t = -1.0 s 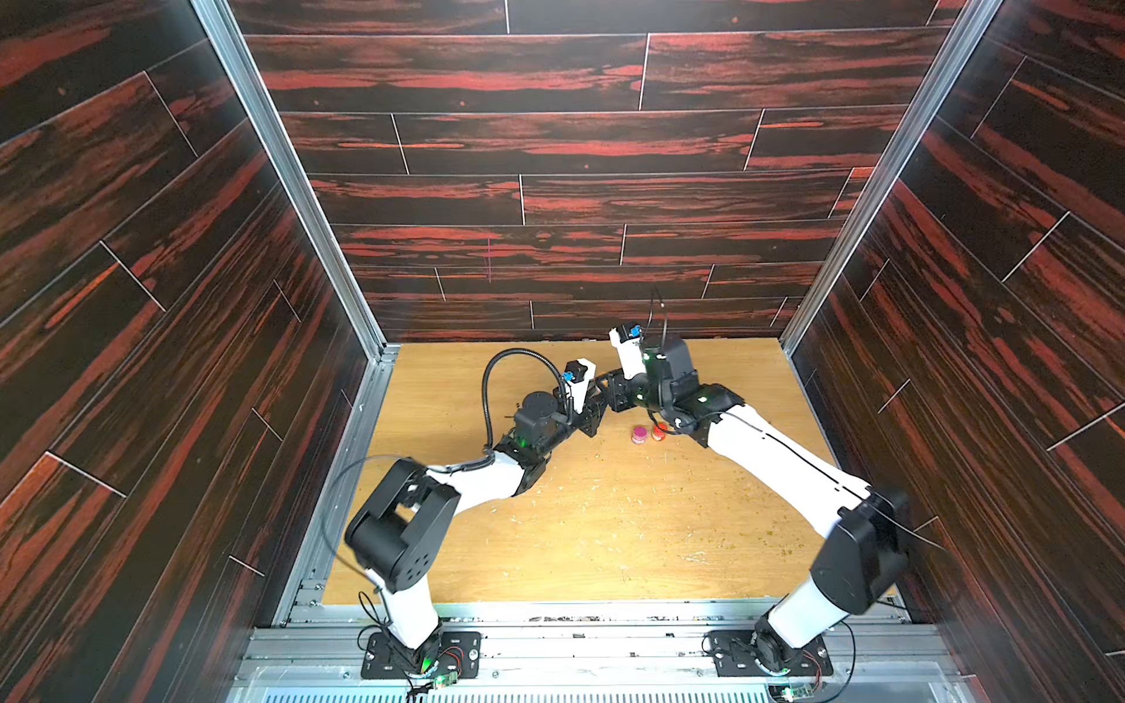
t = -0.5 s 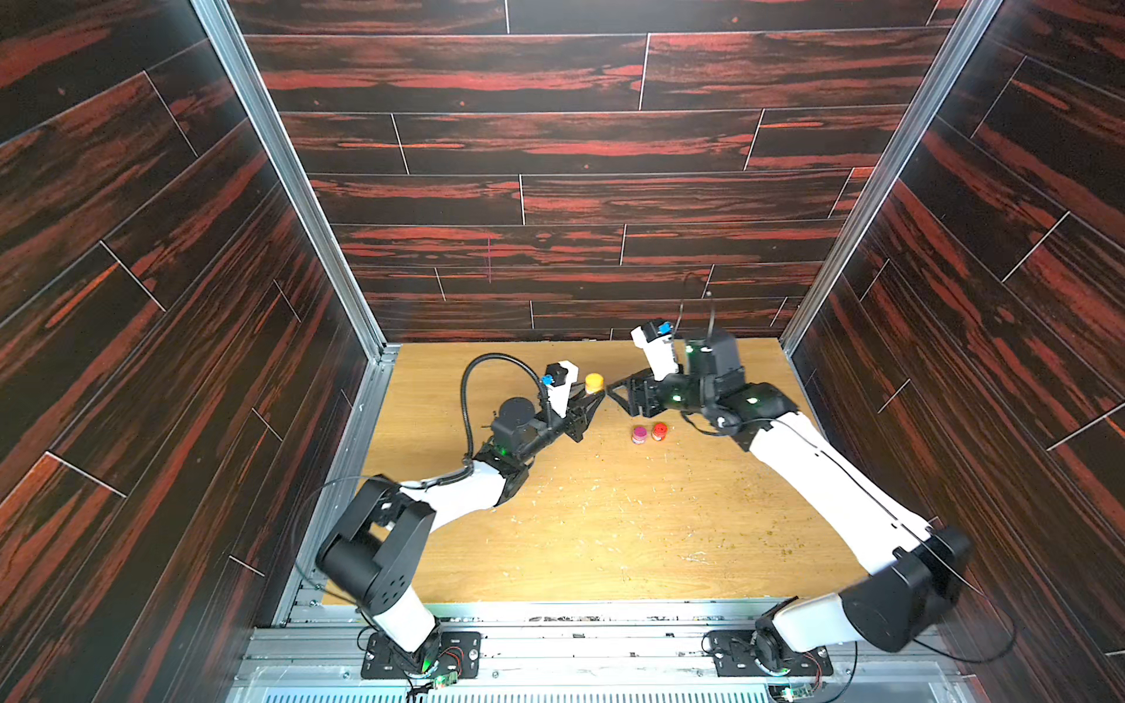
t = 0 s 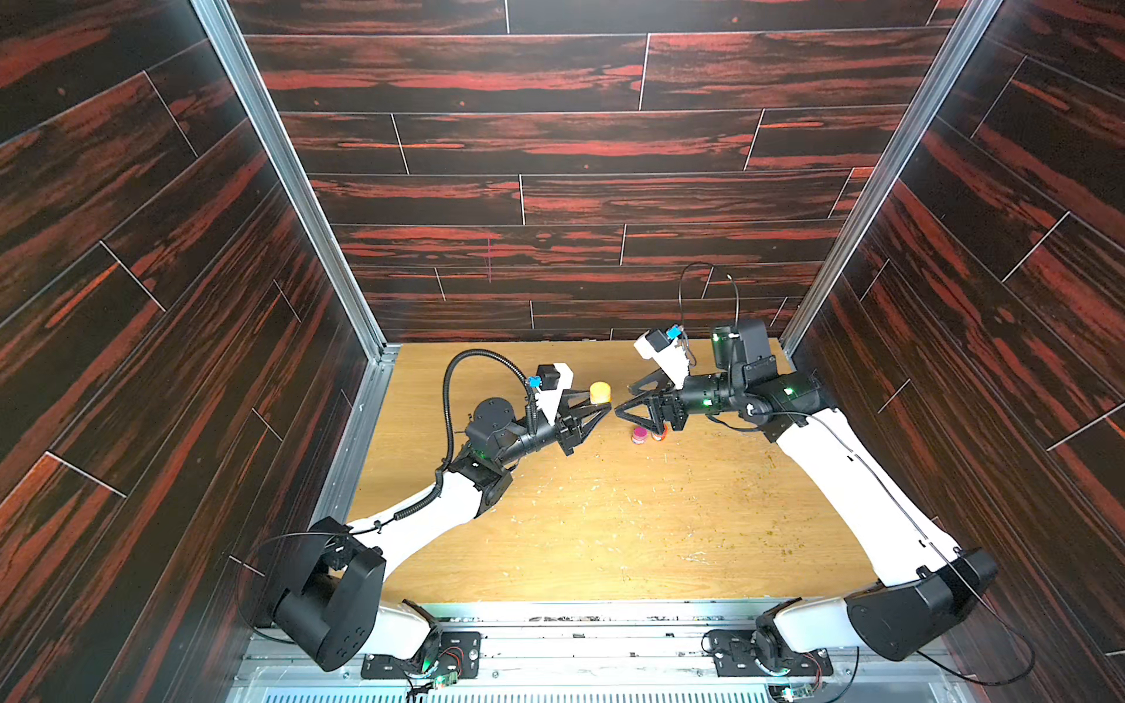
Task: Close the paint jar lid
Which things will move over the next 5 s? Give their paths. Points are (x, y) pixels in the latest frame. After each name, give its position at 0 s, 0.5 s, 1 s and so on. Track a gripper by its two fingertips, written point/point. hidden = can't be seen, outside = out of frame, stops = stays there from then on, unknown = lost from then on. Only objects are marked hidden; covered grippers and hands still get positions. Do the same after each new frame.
robot's right gripper: (617, 410)/(630, 391) (609, 411)/(619, 393) (603, 406)/(611, 392) (600, 404)/(606, 395) (593, 404)/(600, 397) (583, 386)/(601, 382) (608, 400)/(623, 385) (598, 416)/(606, 400) (594, 409)/(601, 399) (578, 407)/(595, 400) (584, 409)/(604, 405)

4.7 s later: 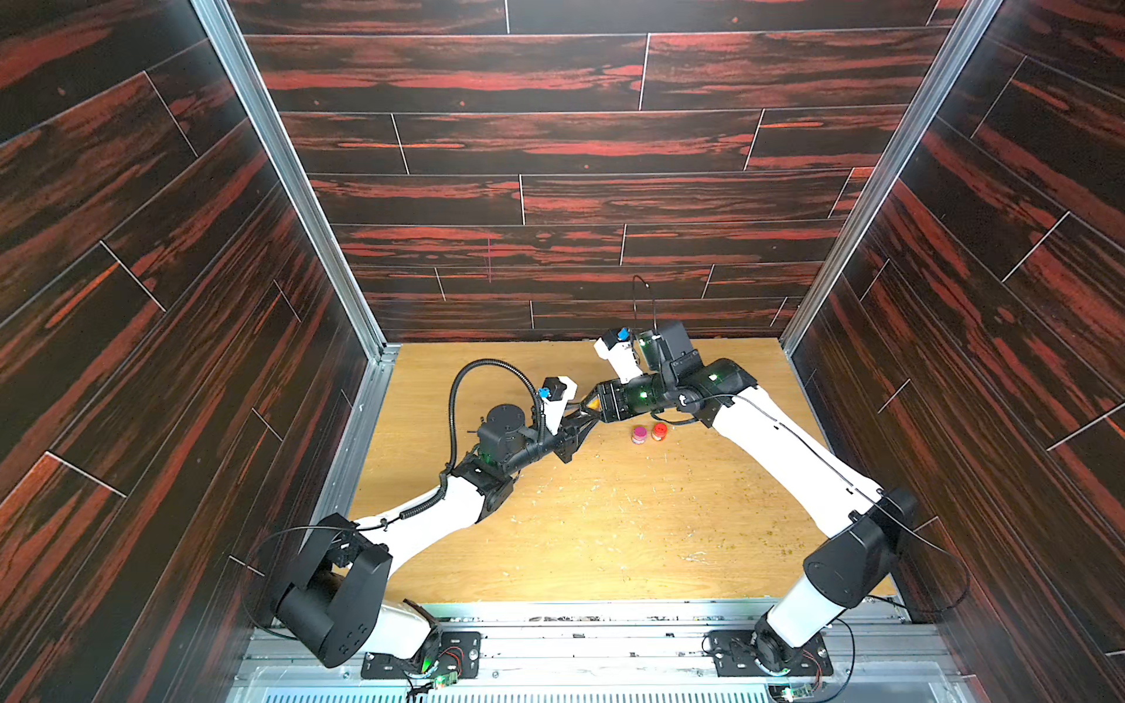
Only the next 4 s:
yellow paint jar: (594, 404) (593, 404) (599, 411) (608, 419) (625, 425) (674, 430) (679, 446) stops
robot's left gripper: (587, 406)/(599, 416) (585, 406)/(597, 416) (586, 407)/(598, 417) (580, 403)/(603, 421) (550, 404)/(589, 428) (521, 414)/(563, 432) (505, 417)/(550, 433) (497, 419)/(543, 432) (398, 442)/(448, 431)
robot's right gripper: (582, 407)/(601, 401) (582, 409)/(602, 405) (576, 411)/(592, 407) (584, 414)/(598, 411) (616, 420)/(630, 418) (685, 428)/(699, 430) (674, 442)/(687, 445) (667, 439)/(697, 444) (757, 422)/(802, 441)

